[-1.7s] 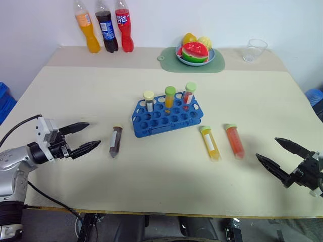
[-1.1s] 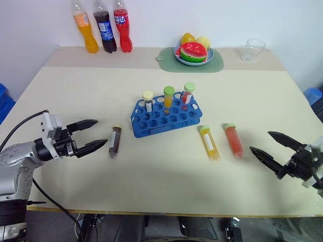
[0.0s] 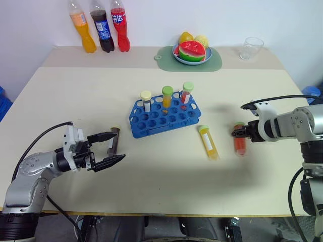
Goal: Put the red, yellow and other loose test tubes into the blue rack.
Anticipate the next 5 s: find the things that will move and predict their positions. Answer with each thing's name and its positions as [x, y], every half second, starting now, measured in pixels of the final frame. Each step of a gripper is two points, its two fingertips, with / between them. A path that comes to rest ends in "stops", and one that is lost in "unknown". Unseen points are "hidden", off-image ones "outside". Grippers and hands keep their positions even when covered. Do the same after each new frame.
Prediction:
red test tube: [240, 139] [219, 121] [199, 102] [191, 97] [187, 96] [183, 94] [184, 94] [184, 95] [187, 100] [189, 103] [188, 103]
blue test tube rack: [165, 115] [163, 114] [161, 114] stops
left gripper: [118, 134]/[126, 155] [120, 133]/[129, 154] [122, 133]/[131, 152] [122, 132]/[132, 152] [121, 132]/[131, 152] [121, 133]/[131, 152] [121, 132]/[131, 151] [121, 131]/[131, 150] [123, 128]/[133, 148] [124, 128]/[135, 147] [126, 130]/[136, 149]
right gripper: [231, 134]/[237, 133] [211, 117]/[220, 114] [191, 101]/[202, 95] [183, 94]/[194, 89] [180, 92]/[191, 87] [176, 90]/[187, 86] [177, 90]/[189, 86] [177, 92]/[188, 88] [186, 101]/[201, 91] [196, 116]/[212, 105] [200, 133]/[213, 128]

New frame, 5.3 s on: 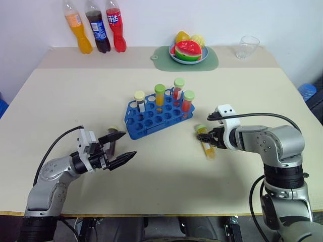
yellow test tube: [206, 142] [191, 128] [177, 115] [165, 103] [164, 102] [163, 102] [163, 101] [165, 101] [167, 105] [169, 110] [168, 110]
left gripper: [126, 133]/[137, 151] [126, 132]/[137, 150] [126, 132]/[137, 149] [125, 132]/[137, 149] [124, 132]/[136, 149] [122, 132]/[135, 149] [121, 132]/[134, 149] [122, 131]/[134, 149] [121, 130]/[133, 146] [116, 123]/[130, 136] [116, 114]/[112, 120]
right gripper: [196, 137]/[204, 136] [182, 123]/[191, 120] [168, 110]/[178, 105] [156, 99]/[167, 92] [155, 98]/[166, 92] [154, 97]/[165, 91] [154, 97]/[166, 91] [158, 95]/[169, 93] [159, 101]/[172, 96] [158, 116]/[176, 102] [189, 140]/[196, 121]

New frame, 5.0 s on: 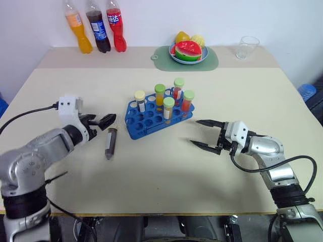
red test tube: [187, 103] [189, 103] [193, 104] stops
dark brown test tube: [111, 143] [113, 142] [115, 140] [112, 140] [110, 141] [108, 113] [134, 106] [156, 113] [157, 113] [154, 111] [154, 115]
left gripper: [116, 114]/[112, 120] [118, 123]/[113, 126] [120, 128]/[114, 129] [115, 127]/[110, 130] [113, 129]/[107, 130] [103, 99]/[115, 101] [129, 93]/[142, 99] [153, 103]/[163, 112] [153, 103]/[165, 110] [147, 101]/[158, 109] [128, 109]/[143, 119]
right gripper: [189, 140]/[196, 121] [188, 141]/[195, 122] [186, 146]/[191, 126] [183, 147]/[188, 126] [182, 145]/[186, 124] [183, 142]/[186, 121] [190, 141]/[195, 121] [203, 146]/[208, 125] [206, 146]/[212, 125] [206, 144]/[213, 124] [212, 142]/[222, 125]

